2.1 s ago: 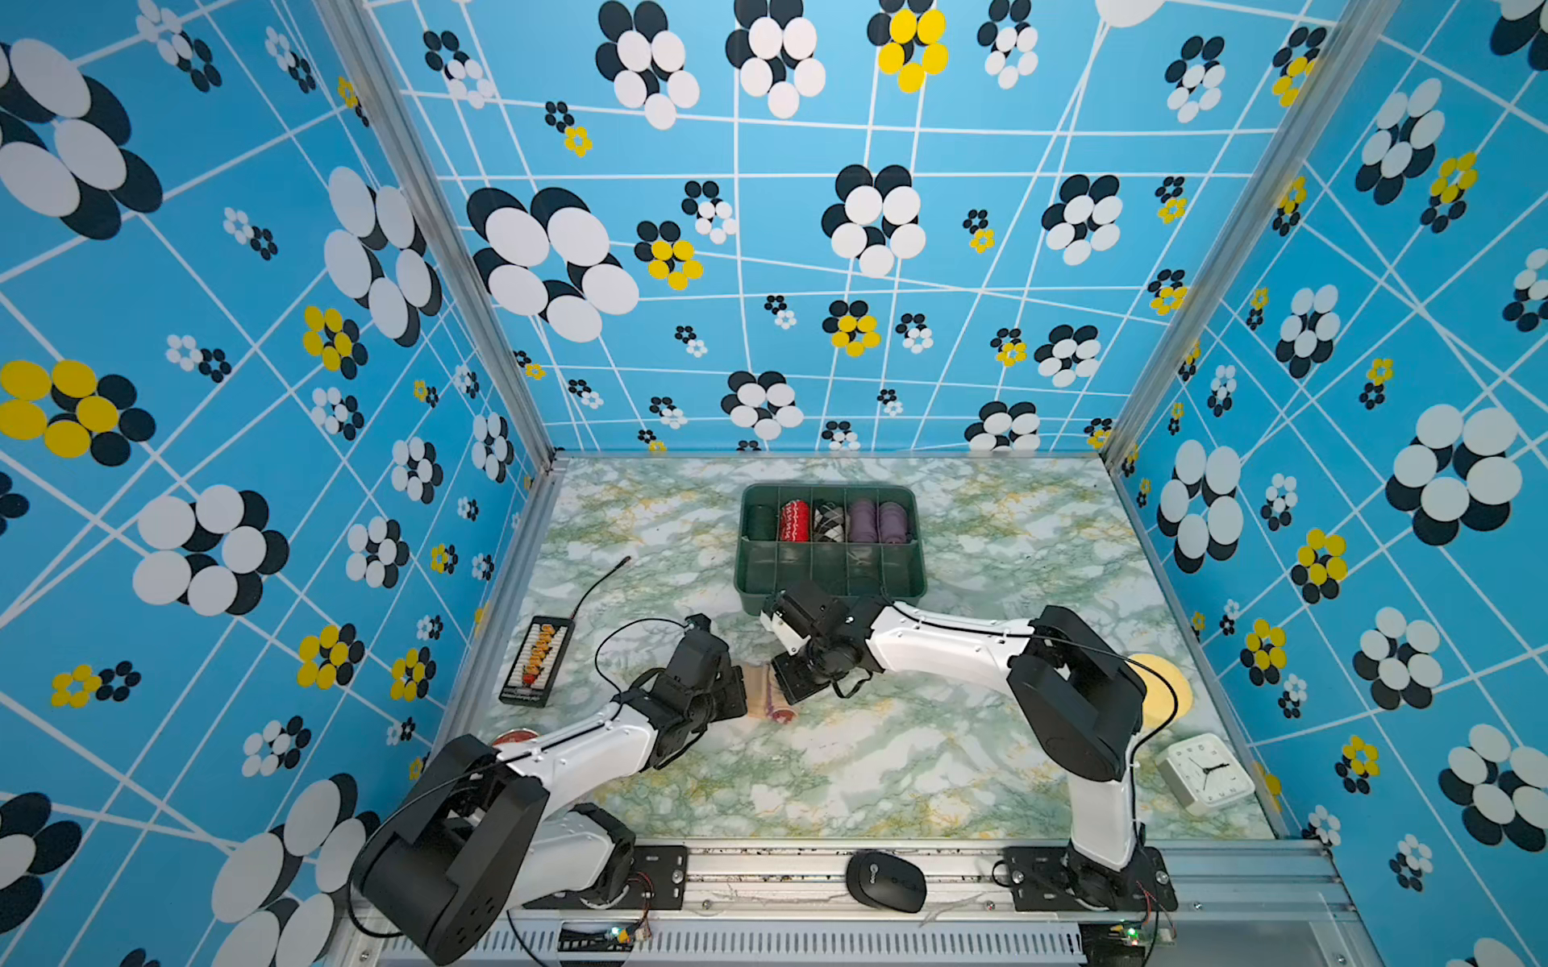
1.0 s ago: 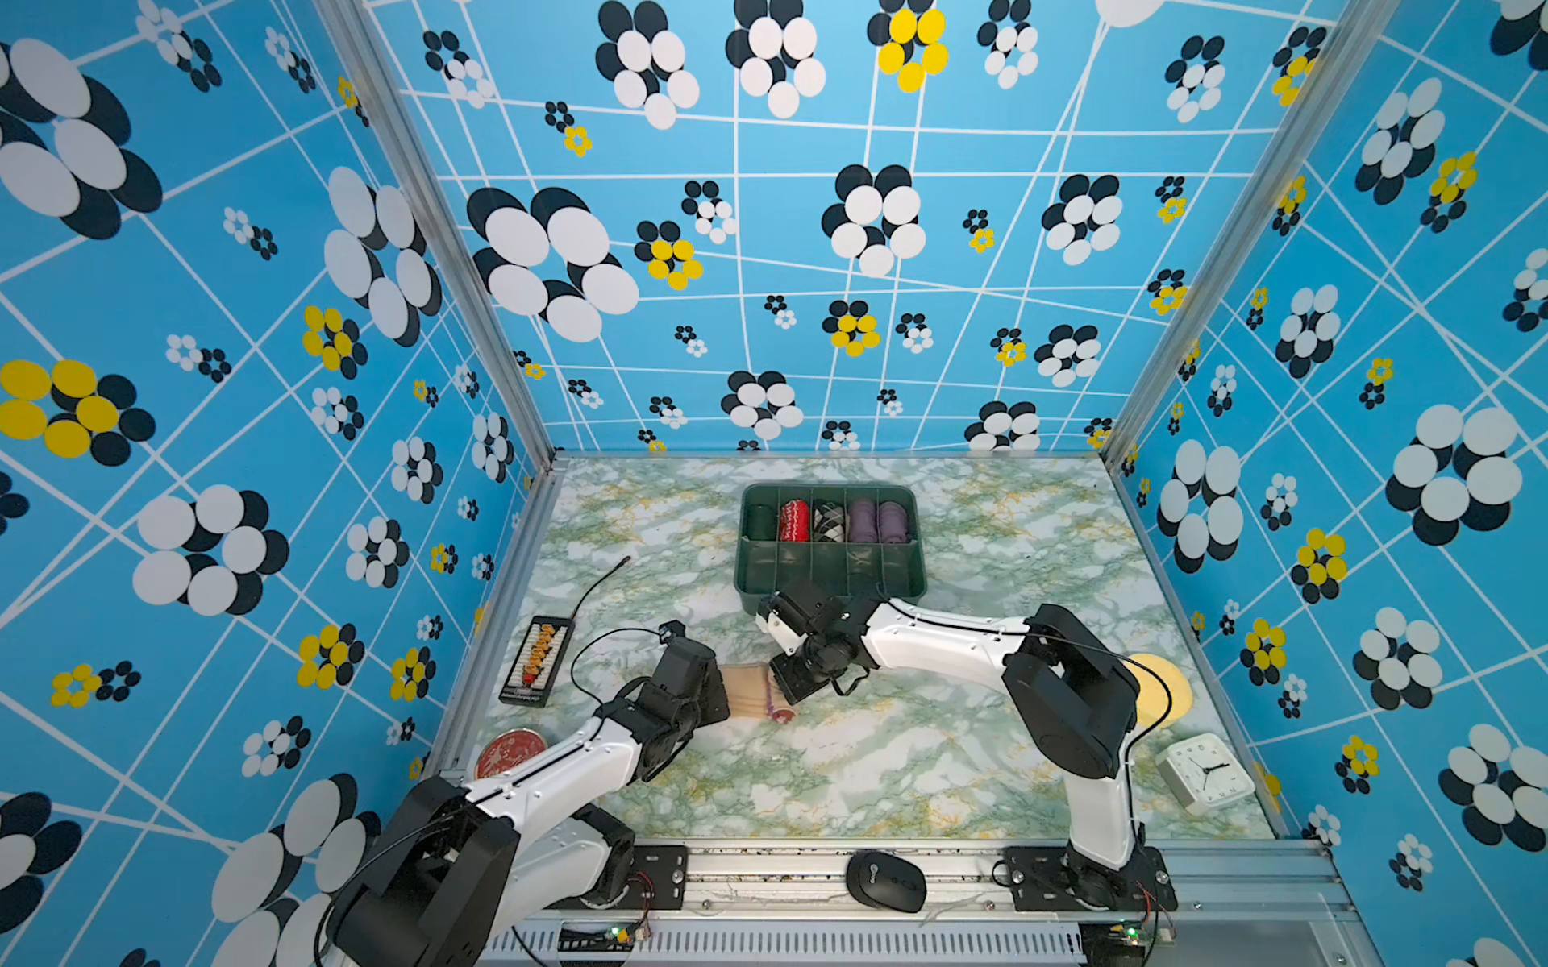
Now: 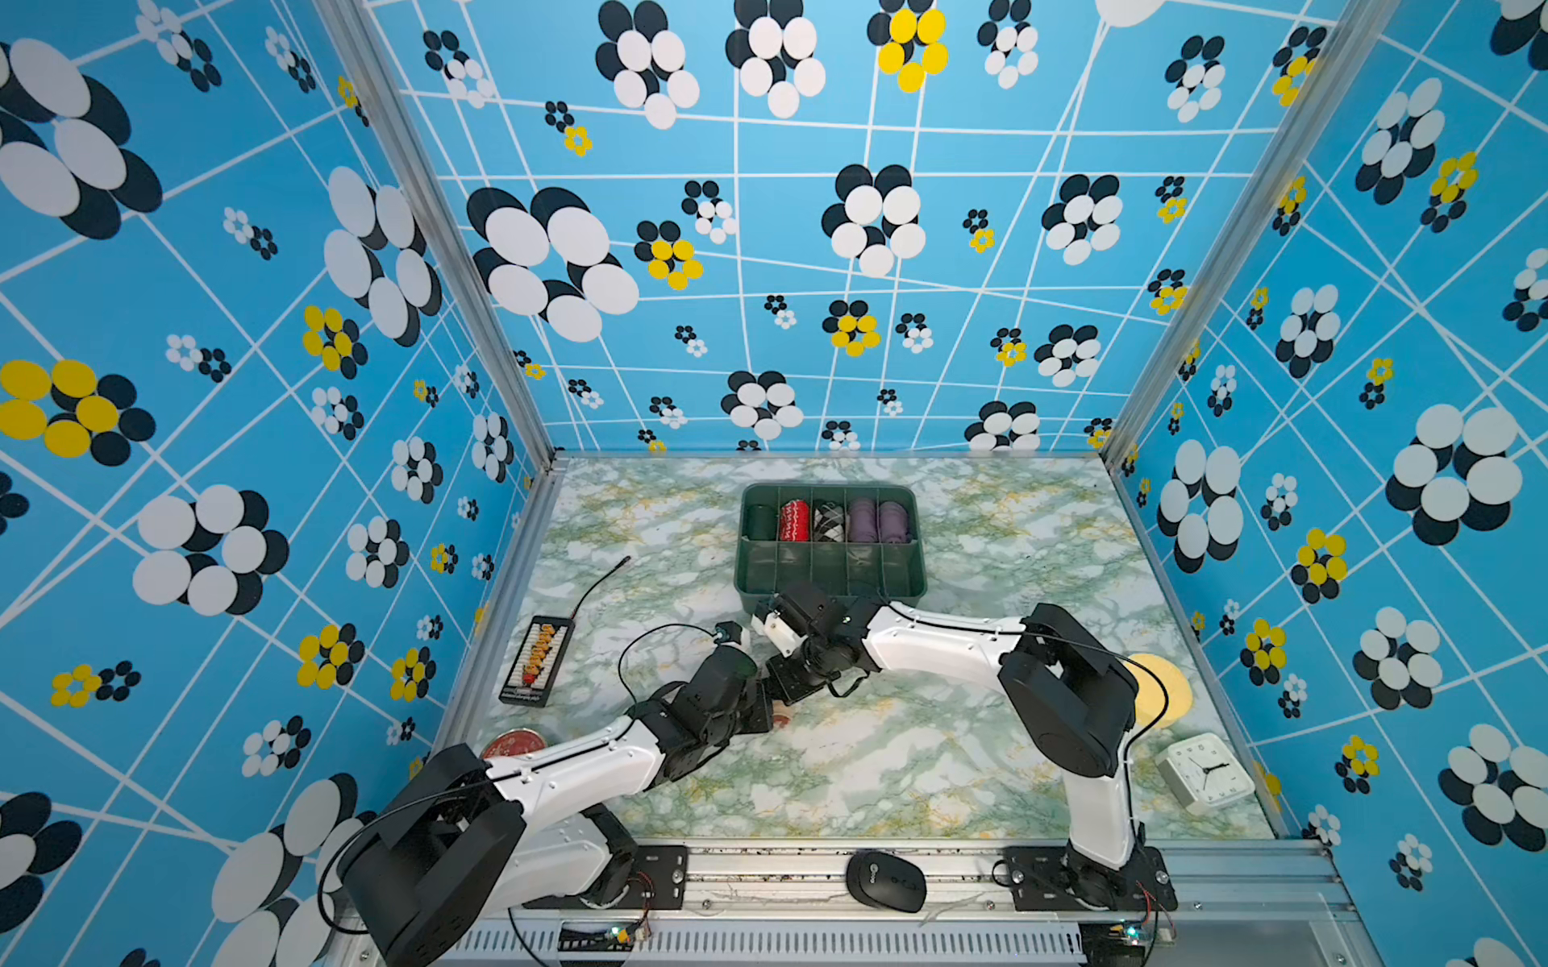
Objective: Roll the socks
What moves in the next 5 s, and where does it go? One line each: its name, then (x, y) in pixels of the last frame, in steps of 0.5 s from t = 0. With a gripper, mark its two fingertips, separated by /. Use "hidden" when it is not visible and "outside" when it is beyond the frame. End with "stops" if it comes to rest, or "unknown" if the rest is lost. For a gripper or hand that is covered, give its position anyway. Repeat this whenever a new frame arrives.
beige and maroon socks: (750, 691) (750, 691) (750, 691) (756, 691) (770, 689) (782, 686) (791, 684) (800, 683) (807, 682) stops
robot's left gripper: (769, 695)/(769, 695) (771, 695)/(771, 695) (773, 700)/(773, 700) (775, 700)/(775, 700) (784, 696)/(784, 696) (790, 693)/(790, 693) (795, 693)/(795, 693) (802, 690)/(802, 690) stops
robot's right gripper: (772, 699)/(777, 696) (772, 699)/(777, 696) (772, 699)/(777, 696) (776, 695)/(782, 692) (783, 690)/(794, 687) (786, 689)/(798, 687) (805, 695)/(816, 695) (833, 702)/(849, 705) (821, 686)/(836, 691) stops

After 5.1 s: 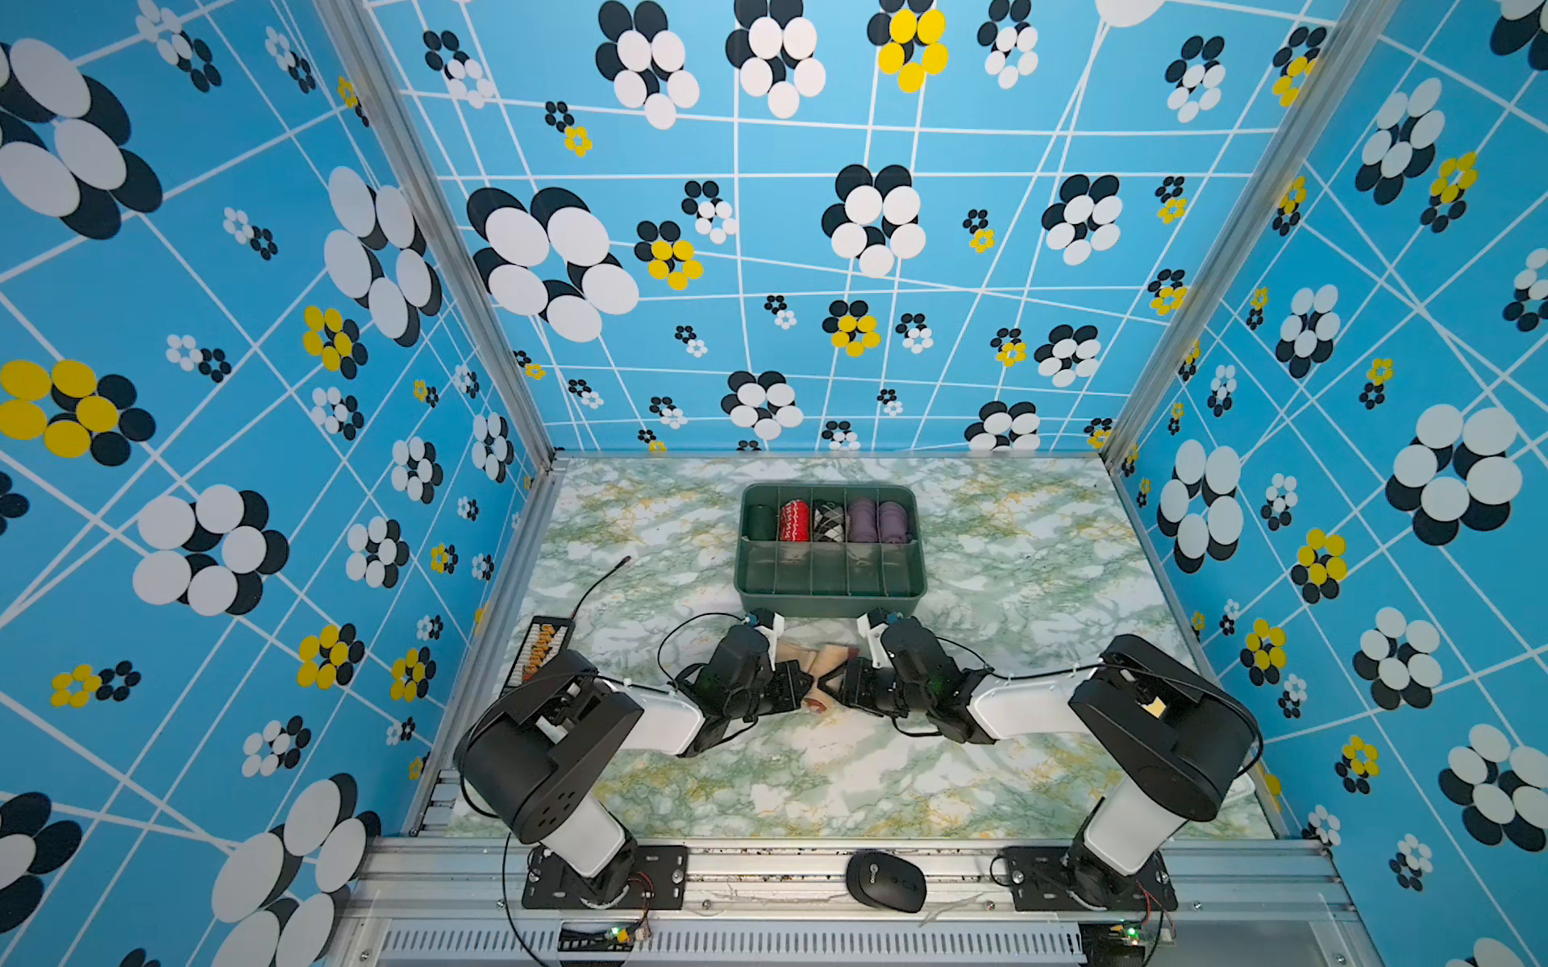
beige and maroon socks: (813, 679) (816, 674) (819, 672) (822, 672) (829, 679) (842, 690) (848, 698) (842, 707) (836, 714) stops
robot's left gripper: (812, 685)/(812, 685) (814, 683)/(814, 683) (817, 682)/(817, 682) (823, 681)/(823, 681) (815, 704)/(816, 704) (799, 710)/(799, 710) (787, 714)/(787, 714) (768, 725)/(768, 725) (748, 703)/(749, 703) (745, 708)/(747, 708) (768, 720)/(768, 720)
robot's right gripper: (820, 683)/(835, 688) (816, 675)/(829, 681) (822, 676)/(832, 681) (828, 675)/(836, 677) (841, 685)/(850, 684) (867, 684)/(876, 681) (872, 686)/(880, 680) (864, 694)/(870, 687) (851, 713)/(866, 699) (842, 718)/(865, 701) (835, 717)/(859, 699)

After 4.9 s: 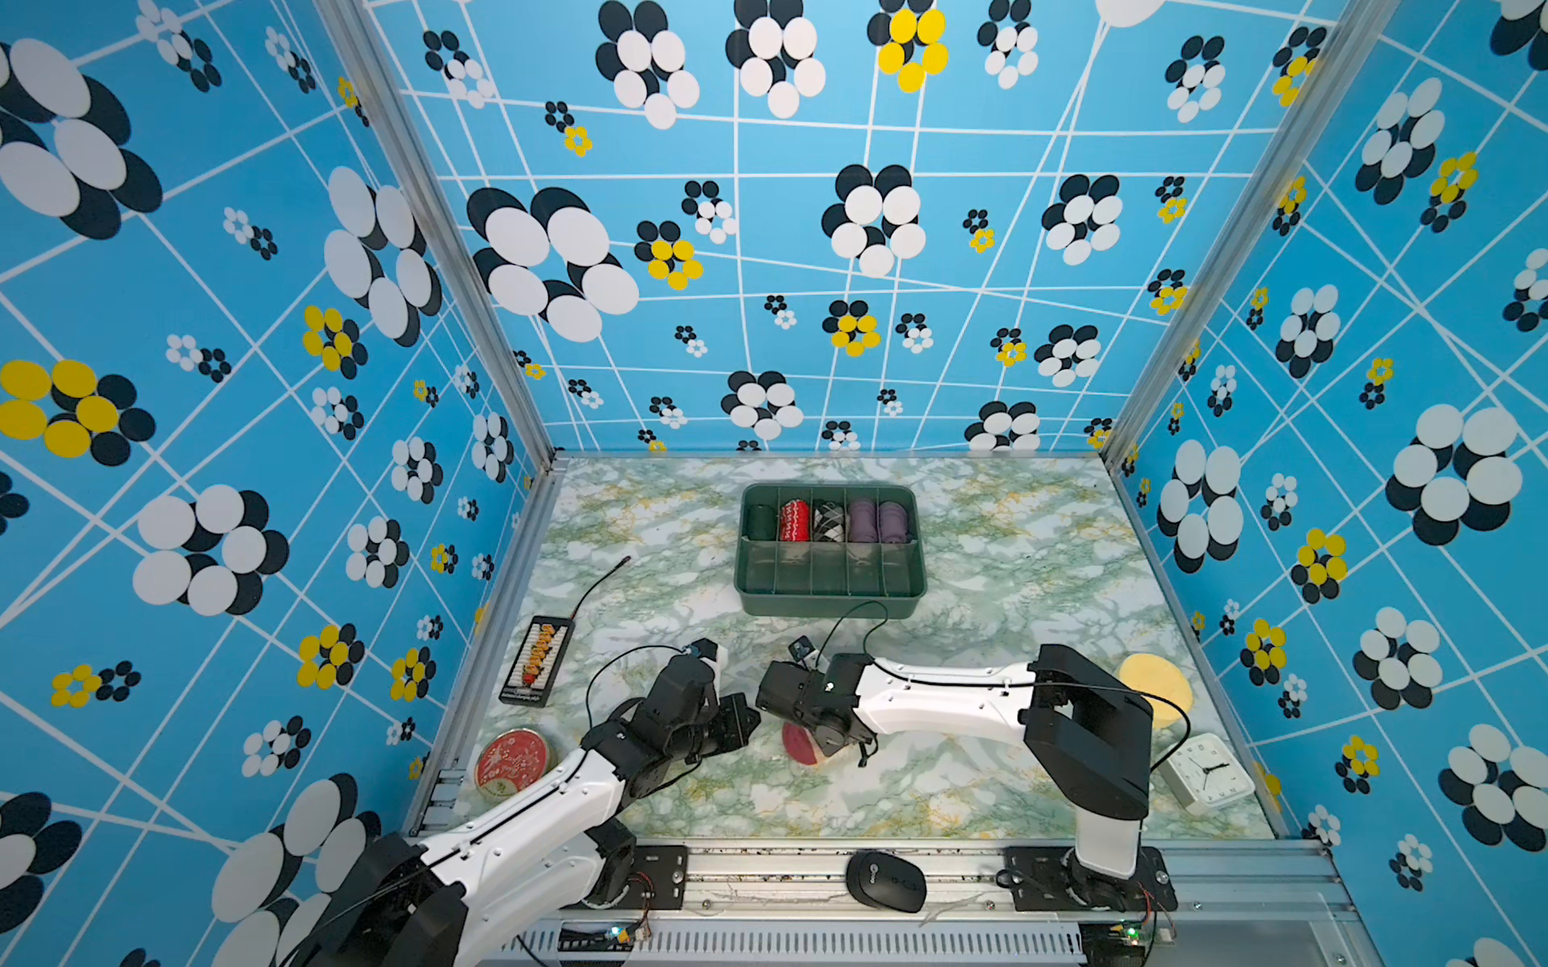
robot's left gripper: (760, 718)/(760, 718) (780, 720)/(780, 720) (776, 713)/(776, 713) (775, 717)/(775, 717) (799, 690)/(799, 690) (869, 675)/(869, 675) (878, 695)/(878, 695) (866, 698)/(866, 698) (854, 704)/(854, 704) (839, 709)/(839, 709) (838, 707)/(838, 707)
robot's right gripper: (836, 718)/(860, 701) (832, 715)/(856, 698) (829, 718)/(853, 702) (824, 713)/(850, 696) (913, 677)/(936, 674) (908, 685)/(926, 685) (898, 678)/(915, 680) (886, 676)/(902, 678) (879, 680)/(892, 682) (865, 689)/(876, 690) (871, 700)/(884, 702)

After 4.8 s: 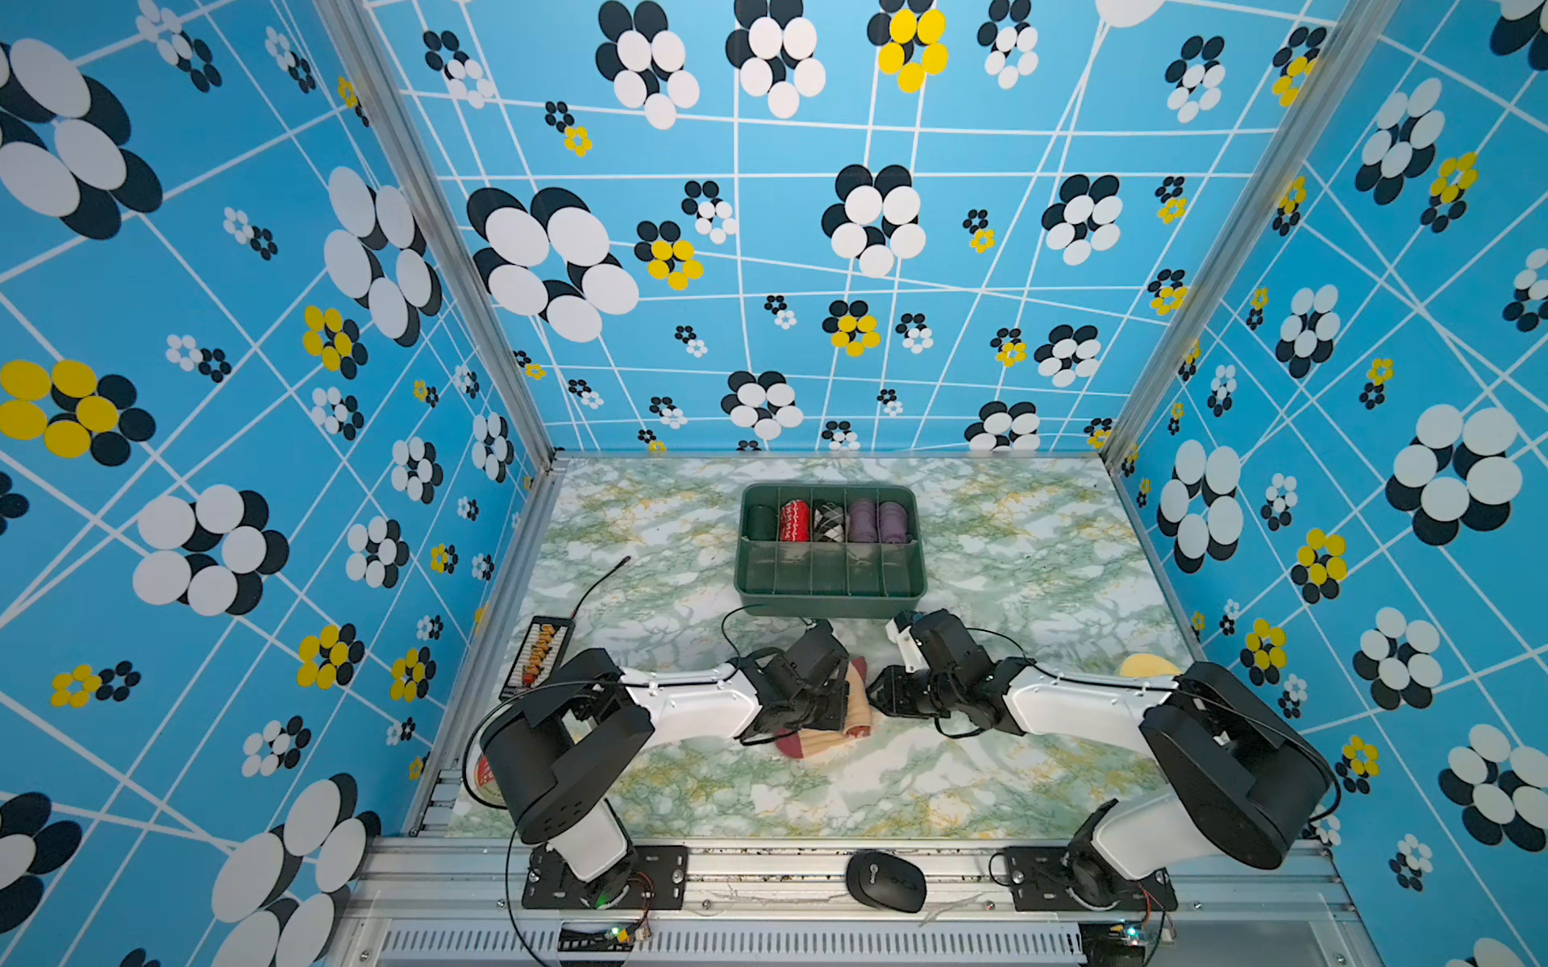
robot's right gripper: (865, 696)/(878, 697) (868, 701)/(881, 702) (854, 698)/(867, 699) (840, 691)/(856, 693) (835, 685)/(843, 687) (835, 687)/(841, 687) (836, 696)/(841, 695) (836, 698)/(842, 697) (845, 706)/(850, 703) stops

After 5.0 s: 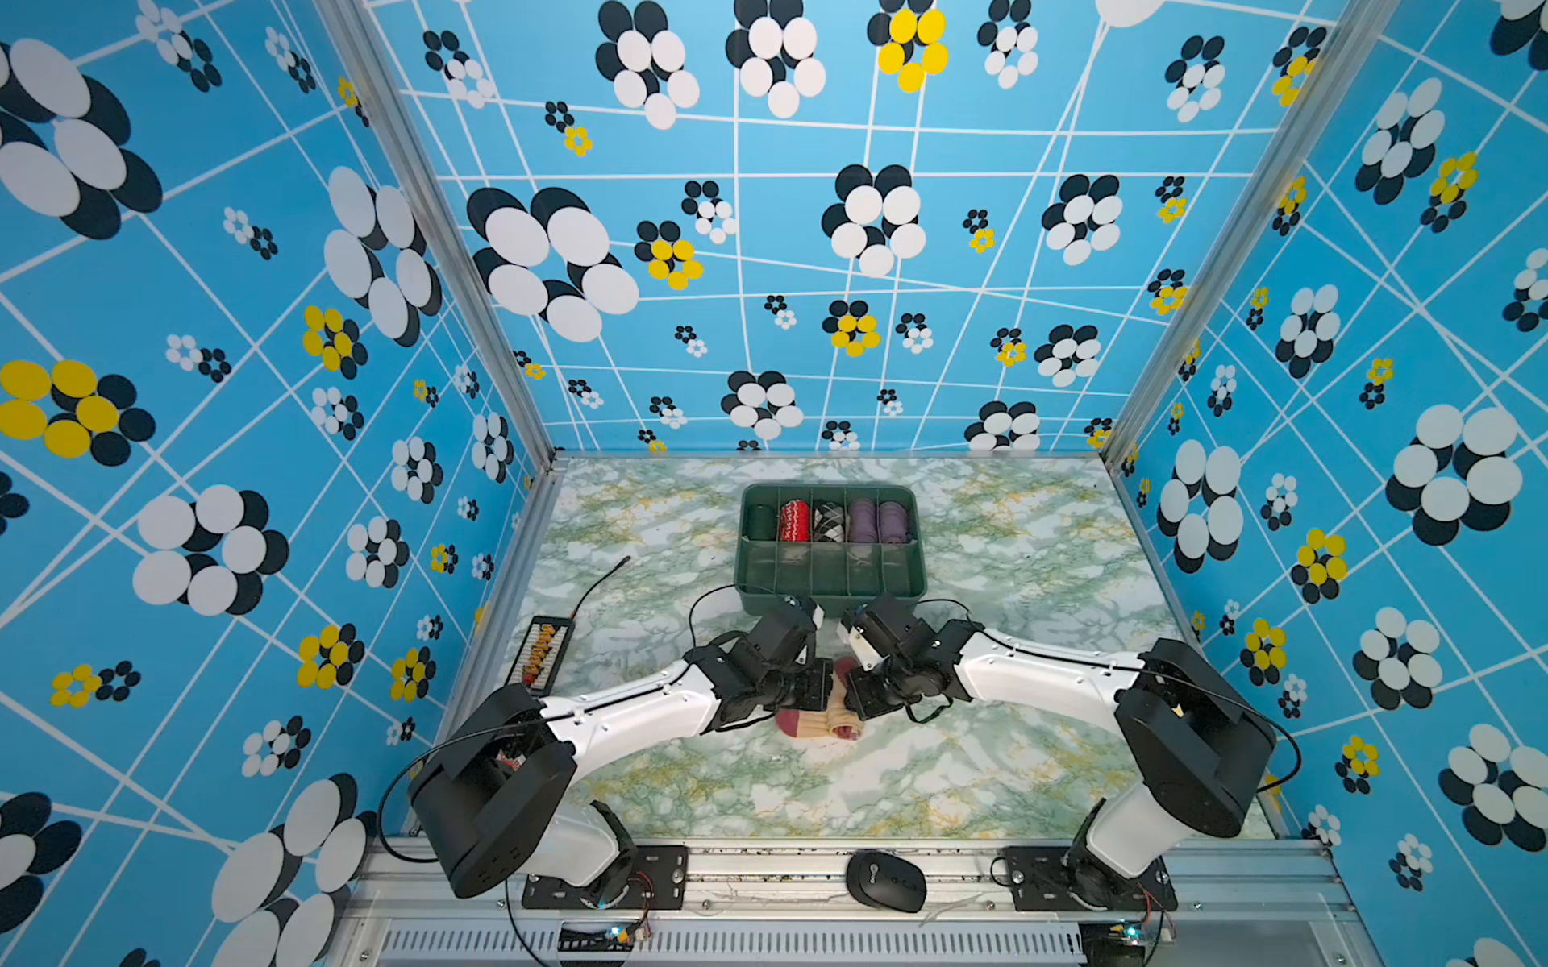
robot's right gripper: (848, 704)/(854, 702) (849, 704)/(854, 702) (851, 703)/(857, 702) (847, 703)/(863, 700) (877, 678)/(894, 676) (872, 700)/(886, 698) (857, 693)/(869, 691) (837, 691)/(850, 689) (829, 692)/(841, 690) stops

